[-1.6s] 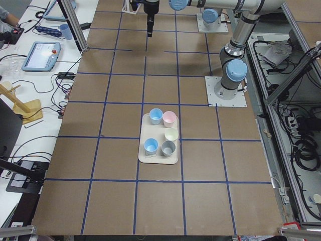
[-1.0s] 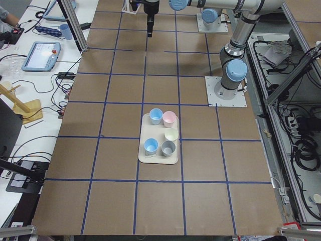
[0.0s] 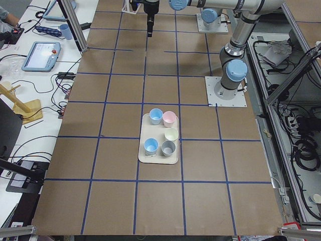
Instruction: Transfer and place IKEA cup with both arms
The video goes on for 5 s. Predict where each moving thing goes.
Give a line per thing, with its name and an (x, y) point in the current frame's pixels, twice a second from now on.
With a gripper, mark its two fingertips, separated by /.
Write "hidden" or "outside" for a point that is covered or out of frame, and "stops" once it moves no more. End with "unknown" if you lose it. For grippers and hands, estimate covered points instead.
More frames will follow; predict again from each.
robot's left gripper: (150, 37)/(151, 27) (150, 37)/(151, 27) (150, 37)/(151, 27) (150, 37)/(151, 27) (150, 37)/(151, 27) (150, 37)/(151, 27) (150, 38)/(150, 28) (150, 38)/(150, 28) (150, 38)/(150, 28) (149, 37)/(150, 26) (149, 34)/(150, 18)

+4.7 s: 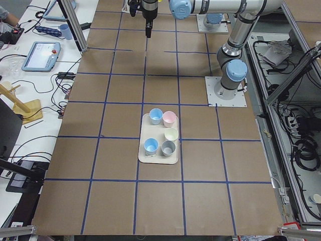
robot's left gripper: (149, 37)/(151, 24) (149, 29)/(150, 12) (155, 15)/outside (159, 8)/outside (161, 3)/outside outside outside outside outside (159, 6)/(159, 5) (152, 37)/(152, 37)
robot's right gripper: outside outside outside/(161, 0) outside/(161, 1) outside/(160, 2) outside/(161, 3) outside/(161, 2) outside/(160, 2) outside/(159, 1) outside outside

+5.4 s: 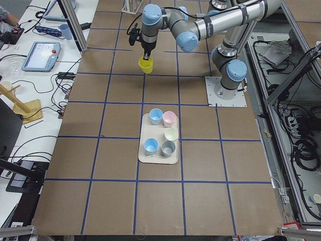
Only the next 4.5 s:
yellow cup: (145, 65) (145, 94) (147, 113) (150, 126) (152, 131) stops
robot's left gripper: (147, 59)/(147, 59) (147, 88)/(147, 88) (148, 112)/(148, 112) (151, 122)/(152, 121) (152, 126)/(153, 124) (151, 124)/(154, 114) (150, 92)/(151, 82) (150, 58)/(150, 49) (156, 41)/(156, 33) (158, 38)/(158, 27)

